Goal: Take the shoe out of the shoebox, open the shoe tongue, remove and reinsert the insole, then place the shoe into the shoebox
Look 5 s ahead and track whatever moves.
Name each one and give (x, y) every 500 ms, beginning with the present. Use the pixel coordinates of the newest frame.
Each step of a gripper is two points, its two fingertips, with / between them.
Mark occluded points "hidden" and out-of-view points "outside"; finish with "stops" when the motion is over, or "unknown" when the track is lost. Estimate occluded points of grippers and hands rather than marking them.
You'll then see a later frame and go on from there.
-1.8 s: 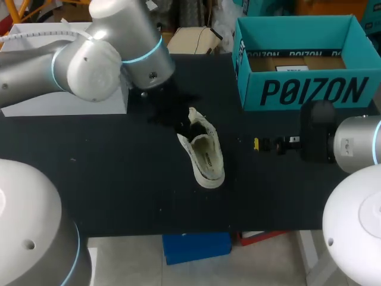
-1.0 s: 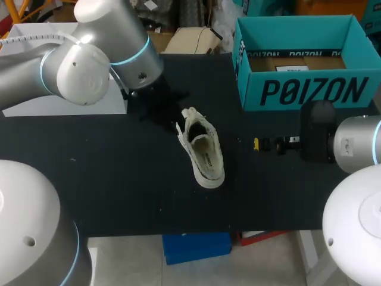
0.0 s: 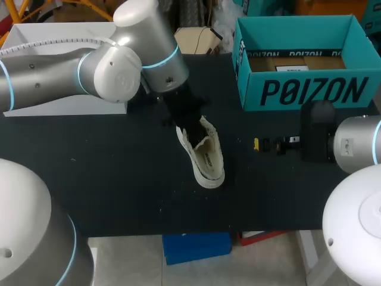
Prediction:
robot's left gripper: (201, 139)/(201, 139) (201, 131)/(200, 132) (193, 125)/(176, 133) (196, 126)/(168, 140) (196, 126)/(168, 140) (196, 126)/(168, 140) (196, 126)/(168, 140) (187, 131)/(171, 138) (189, 135)/(180, 139) (194, 140)/(183, 143) (194, 147)/(185, 149)

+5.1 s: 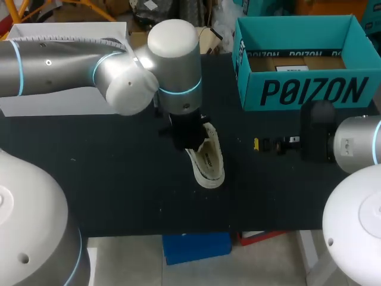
cream sneaker: (202, 148) (202, 146) (196, 125) (167, 83) (117, 60) (83, 53) (64, 45) (48, 38) (52, 34) (64, 41) (72, 49)
robot's left gripper: (194, 148)/(185, 150) (192, 148)/(191, 148) (192, 124)/(191, 124) (162, 80)/(162, 80) (101, 57)/(100, 57) (87, 60)/(86, 60) (61, 46)/(61, 46) (46, 42)/(45, 43) (51, 37)/(51, 37) (64, 41)/(64, 42) (73, 51)/(73, 51)

